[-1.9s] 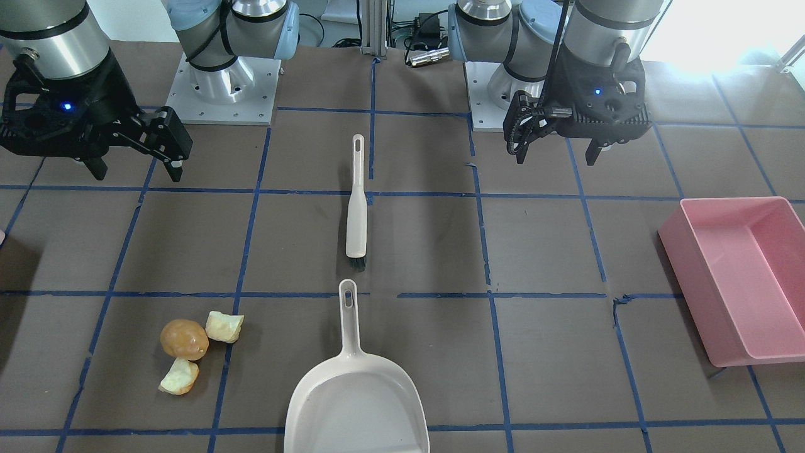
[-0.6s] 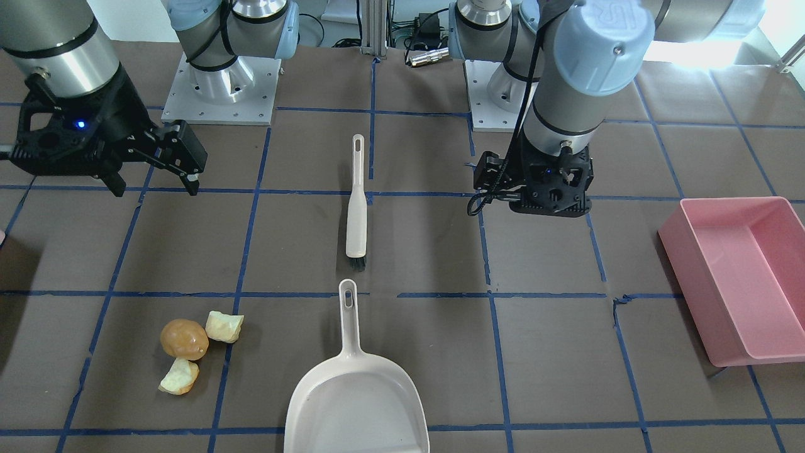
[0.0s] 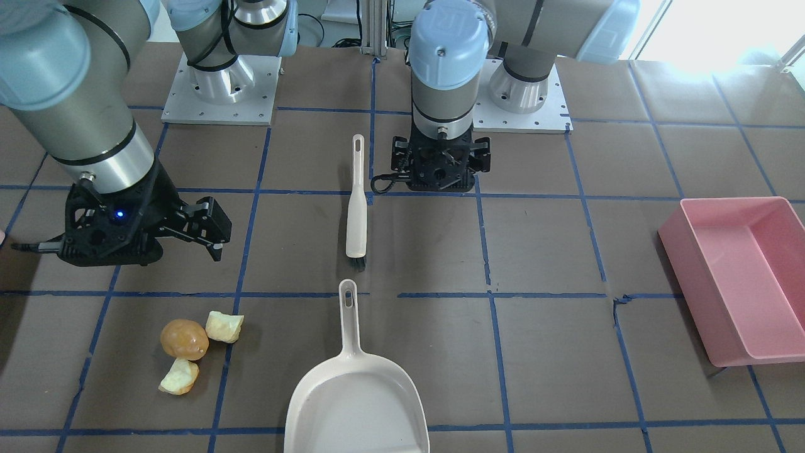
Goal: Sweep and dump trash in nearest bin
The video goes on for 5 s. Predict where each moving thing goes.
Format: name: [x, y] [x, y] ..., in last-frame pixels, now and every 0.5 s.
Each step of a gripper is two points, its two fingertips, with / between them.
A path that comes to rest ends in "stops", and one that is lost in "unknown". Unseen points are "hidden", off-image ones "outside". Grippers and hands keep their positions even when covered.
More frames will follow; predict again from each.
white hand brush with dark bristles: [357, 205] [357, 205] [357, 205] [357, 205] [352, 206] [348, 206] [369, 198] [390, 189] [420, 188] [452, 190] [484, 191]
robot's left gripper: [464, 178]/[413, 177] [404, 153]/[360, 153] [382, 159]/[341, 155] [375, 158]/[340, 153] [370, 159]/[344, 155] [362, 158]/[351, 156] [365, 147]/[353, 145] [395, 124]/[381, 123] [461, 120]/[444, 118] [506, 121]/[489, 117] [507, 117]/[490, 113]
robot's right gripper: [218, 256]/[151, 260] [230, 273]/[164, 278] [219, 271]/[154, 275] [222, 267]/[157, 270] [222, 260]/[158, 263] [222, 247]/[157, 250] [223, 248]/[157, 252] [231, 249]/[166, 255] [295, 249]/[237, 260] [357, 267]/[304, 276] [370, 287]/[319, 292]

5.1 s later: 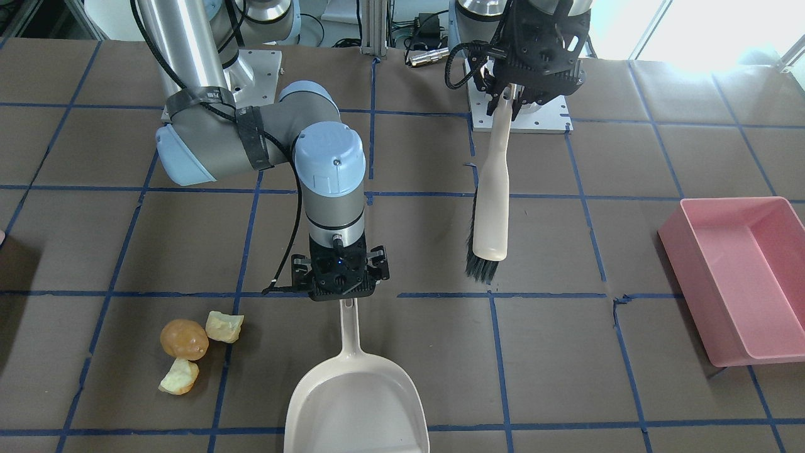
white hand brush with dark bristles: [492, 191] [493, 188] [494, 185] [494, 184] [493, 183] [493, 182] [493, 182] [493, 182] [493, 181] [481, 192] [452, 202]
white dustpan: [356, 394] [356, 394] [356, 394] [356, 394] [356, 394] [355, 393] [354, 393] [347, 393] [287, 389] [179, 355] [89, 328]
robot's left gripper: [508, 117]/[490, 113] [509, 114]/[491, 110] [510, 113]/[492, 109] [510, 112]/[492, 108] [510, 112]/[492, 108] [509, 111]/[491, 107] [509, 110]/[491, 106] [510, 110]/[492, 106] [509, 109]/[491, 105] [494, 116]/[476, 113] [462, 126]/[444, 123]
robot's right gripper: [369, 291]/[318, 296] [375, 301]/[324, 307] [372, 305]/[323, 310] [367, 309]/[327, 312] [368, 306]/[330, 309] [364, 304]/[333, 306] [356, 300]/[339, 301] [348, 300]/[330, 302] [272, 288]/[251, 293] [148, 241]/[125, 250] [3, 215]/outside

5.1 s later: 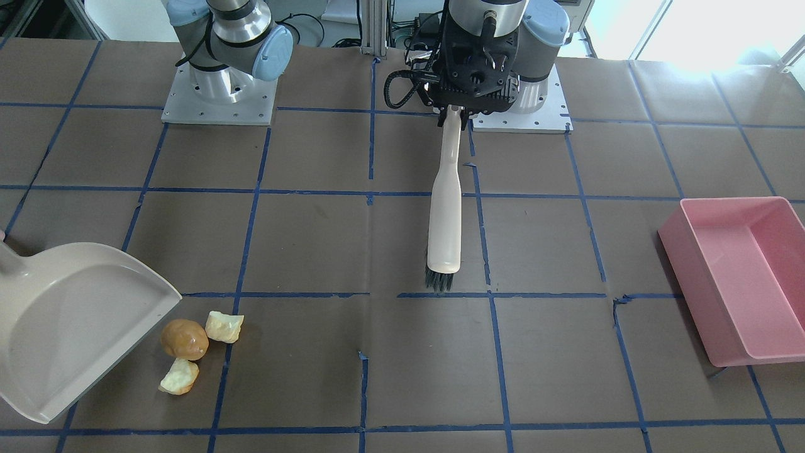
white hand brush with dark bristles: [445, 204] [399, 225] [353, 246] [307, 268] [265, 289] [250, 298] [241, 304] [237, 308] [225, 310] [206, 312] [187, 314]
white dustpan: [69, 322] [74, 324] [78, 325] [84, 327] [91, 328] [98, 325] [103, 326] [105, 332] [106, 336] stops
brown potato: [184, 338] [184, 338] [184, 338] [184, 338] [184, 338] [184, 338] [184, 338] [184, 338] [173, 342] [154, 349] [134, 355]
pale yellow food chunk: [224, 327] [224, 327] [224, 327] [224, 327] [224, 327] [224, 327] [223, 327] [222, 327] [211, 326] [191, 323] [171, 321]
pale yellow food chunk: [179, 376] [179, 376] [179, 376] [179, 376] [179, 376] [179, 376] [179, 376] [179, 376] [174, 377] [167, 378] [159, 378]
robot's left gripper: [459, 126]/[442, 124] [453, 126]/[435, 123] [399, 158]/[383, 155] [316, 203]/[300, 201] [268, 211]/[253, 214] [242, 225]/[227, 229] [232, 227]/[218, 231] [227, 232]/[213, 237] [220, 244]/[205, 248] [217, 249]/[202, 250] [211, 248]/[196, 247]

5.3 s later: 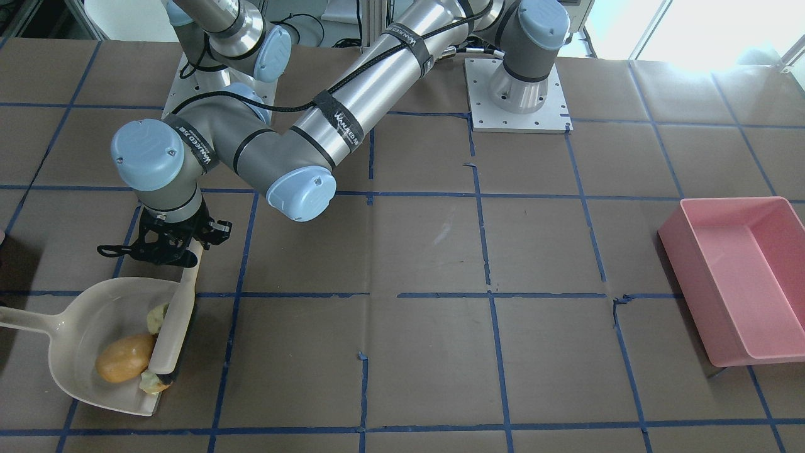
white hand brush with dark bristles: [177, 315] [149, 298] [136, 287] [131, 278] [172, 267] [275, 248] [349, 223] [356, 220] [364, 216] stops
white dustpan: [107, 342] [110, 342] [111, 345] [111, 349] [104, 354] [74, 360] [23, 360] hidden hidden hidden hidden
brown potato: [125, 359] [96, 357] [86, 357] [86, 358] [80, 360] [51, 359] [2, 349] hidden hidden hidden hidden
pale yellow food chunk: [161, 320] [132, 305] [125, 303] [131, 308] [130, 313] [101, 316] [48, 317] hidden hidden hidden hidden
pale yellow food chunk: [155, 379] [136, 370] [128, 368] [126, 372] [118, 377] [81, 384] [13, 388] hidden hidden hidden hidden
robot's left gripper: [208, 246]/[193, 244] [197, 234]/[184, 230] [197, 233]/[185, 227] [193, 225]/[181, 218] [221, 206]/[207, 200] [322, 177]/[308, 173] [372, 158]/[359, 157] [383, 154]/[371, 153] [380, 160]/[368, 159] stops

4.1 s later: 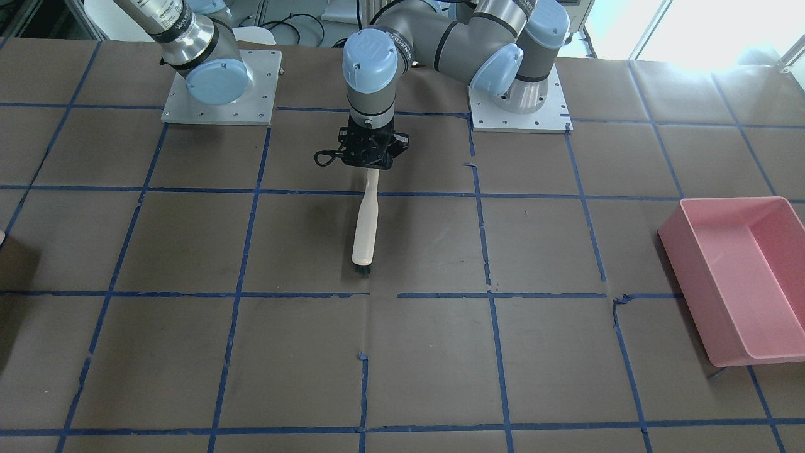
white dustpan: hidden hidden hidden hidden hidden hidden hidden hidden [129, 385] [220, 379] [281, 378]
robot's left gripper: [381, 161]/[369, 160] [381, 164]/[369, 163] [383, 164]/[367, 162] [394, 162]/[357, 159] [394, 163]/[352, 159] [419, 150]/[367, 142] [449, 151]/[391, 139] [505, 147]/[445, 139] [532, 142]/[471, 137] [553, 142]/[491, 141] [547, 142]/[485, 139]
robot's right gripper: outside outside outside outside outside outside outside outside [103, 277]/[78, 285] [211, 270]/[189, 274] [304, 275]/[284, 276]

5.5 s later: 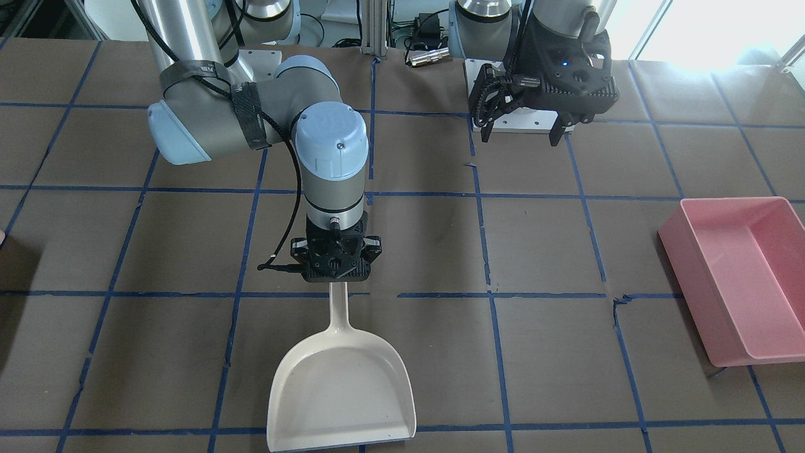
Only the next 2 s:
white dustpan: [341, 376] [353, 373] [365, 370] stops
robot's right gripper: [347, 277]/[329, 277] [364, 280]/[346, 281] [370, 276]/[352, 277] [365, 278]/[315, 281] [302, 234]/[242, 238]

